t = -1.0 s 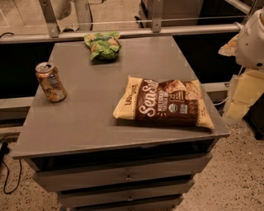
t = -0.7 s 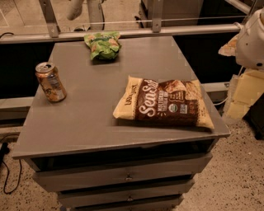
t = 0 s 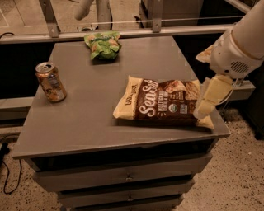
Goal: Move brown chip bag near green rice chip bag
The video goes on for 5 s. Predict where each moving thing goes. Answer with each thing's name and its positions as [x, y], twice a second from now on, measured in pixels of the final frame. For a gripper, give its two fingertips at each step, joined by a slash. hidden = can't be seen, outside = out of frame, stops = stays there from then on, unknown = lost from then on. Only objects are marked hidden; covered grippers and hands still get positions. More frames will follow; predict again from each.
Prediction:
brown chip bag: [163, 103] [163, 103] [163, 103] [165, 94] [166, 86] [167, 78] [166, 73] [162, 53] [158, 38] [153, 37] [148, 40]
robot gripper: [198, 115]/[197, 58] [182, 112]/[184, 63] [172, 112]/[176, 73] [173, 100]/[178, 71] [174, 88]/[179, 69] [175, 78]/[180, 66] [174, 73]/[179, 61] [169, 54]/[173, 43] [164, 39]/[168, 28] [158, 37]/[162, 28] [152, 40]/[156, 30]

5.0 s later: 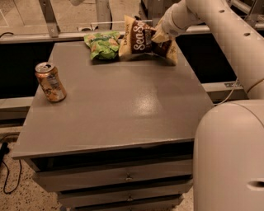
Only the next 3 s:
brown chip bag: [148, 40] [143, 42] [141, 43] stops
robot gripper: [152, 40]/[156, 30] [147, 43]/[150, 33] [143, 50]/[146, 32] [142, 61]/[146, 26] [149, 61]/[156, 15] [162, 56]/[173, 6] [183, 53]/[200, 0]

